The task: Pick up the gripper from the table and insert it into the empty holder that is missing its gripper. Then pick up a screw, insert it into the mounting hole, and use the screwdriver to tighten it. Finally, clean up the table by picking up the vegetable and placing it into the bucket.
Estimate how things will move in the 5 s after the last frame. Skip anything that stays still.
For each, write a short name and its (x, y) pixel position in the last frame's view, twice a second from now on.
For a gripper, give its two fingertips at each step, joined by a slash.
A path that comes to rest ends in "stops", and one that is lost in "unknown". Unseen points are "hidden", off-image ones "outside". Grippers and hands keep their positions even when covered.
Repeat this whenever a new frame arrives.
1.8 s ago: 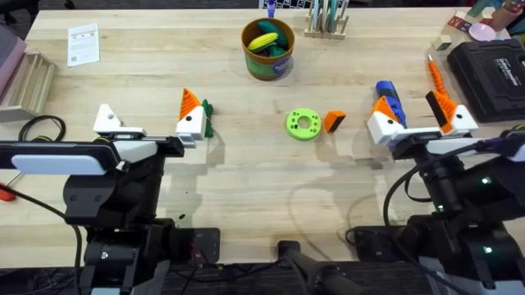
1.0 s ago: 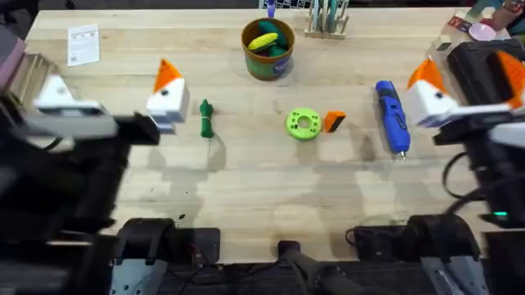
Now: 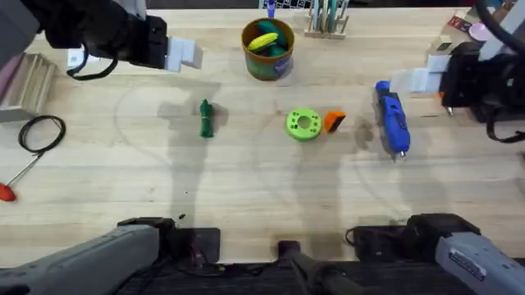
robot's left gripper: (143, 54)/(189, 60) (177, 100)/(217, 100) (191, 115)/(223, 115) (205, 119)/(205, 119) (203, 118)/(203, 118) (182, 72)/(182, 72) (156, 69)/(203, 67) (154, 91)/(202, 89) (160, 80)/(207, 78) (145, 30)/(201, 36) (130, 44)/(188, 51)
robot's right gripper: (398, 79)/(445, 77) (398, 80)/(445, 79) (398, 80)/(445, 79) (393, 83)/(438, 81) (393, 81)/(438, 80) (420, 68)/(475, 66) stops

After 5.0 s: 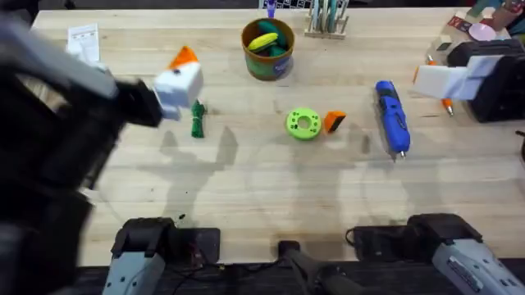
robot's left gripper: (130, 44)/(188, 51) (172, 81)/(218, 96) (205, 93)/(243, 118) (245, 130)/(268, 170) (249, 134)/(269, 178) stops
robot's right gripper: (423, 69)/(479, 67) (423, 69)/(479, 67) (423, 69)/(479, 67) (423, 69)/(479, 67) (423, 69)/(479, 67) (423, 69)/(479, 67) (423, 69)/(479, 67) (424, 68)/(479, 66) (403, 103)/(455, 96) (341, 112)/(382, 102) (324, 107)/(362, 102)

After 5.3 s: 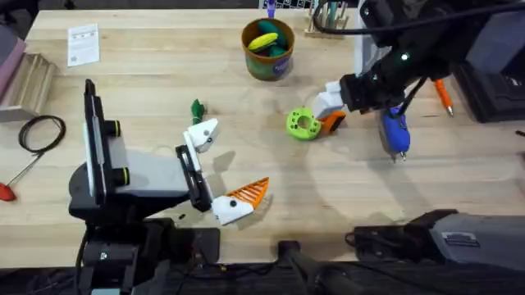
orange gripper finger piece: (334, 121) (334, 121) (332, 121) (336, 121) (342, 92) (299, 48) (269, 72) (261, 106) (257, 123) (248, 130) (244, 137)
robot's right gripper: (323, 116)/(360, 111) (322, 120)/(355, 116) (337, 115)/(337, 115) (343, 124)/(343, 124) (358, 91)/(358, 91) (318, 37)/(318, 37) (278, 74)/(278, 74) (275, 116)/(275, 116) (271, 118)/(271, 118) (260, 125)/(260, 125) (256, 132)/(256, 132)

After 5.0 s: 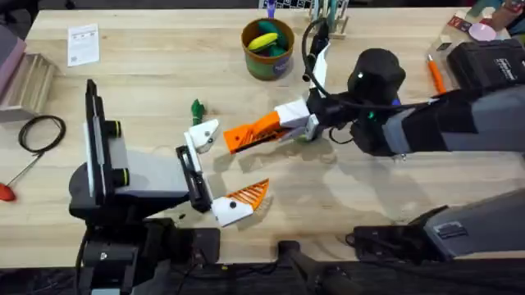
orange gripper finger piece: (244, 137) (239, 138) (233, 138) (231, 138) (228, 135) (221, 133) (218, 132) stops
robot's right gripper: (256, 132)/(256, 132) (250, 133)/(250, 133) (246, 132)/(246, 132) (244, 132)/(244, 132) (240, 128)/(240, 128) (233, 127)/(233, 127) (228, 128)/(228, 128) (223, 126)/(223, 126) (219, 124)/(219, 124) (218, 123)/(218, 123) (210, 113)/(219, 129)

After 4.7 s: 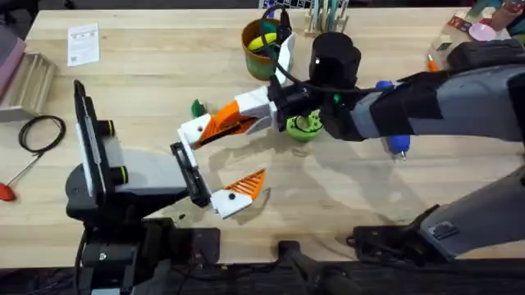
robot's right gripper: (218, 123)/(218, 123) (209, 112)/(219, 129) (220, 93)/(231, 112) (282, 96)/(309, 104) (299, 111)/(332, 107) (295, 115)/(327, 110) (288, 124)/(316, 118) (287, 125)/(310, 121) (289, 125)/(306, 122) (292, 125)/(302, 123) (294, 124)/(298, 124)

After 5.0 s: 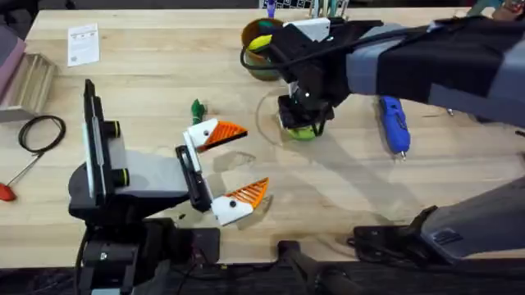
robot's right gripper: (294, 124)/(298, 124) (295, 124)/(295, 124) (297, 109)/(297, 109) (303, 74)/(303, 74) (259, 58)/(259, 58) (193, 98)/(193, 98) (199, 116)/(199, 116) (200, 118)/(200, 118) (203, 121)/(203, 121) (202, 126)/(202, 126) (204, 127)/(204, 127)

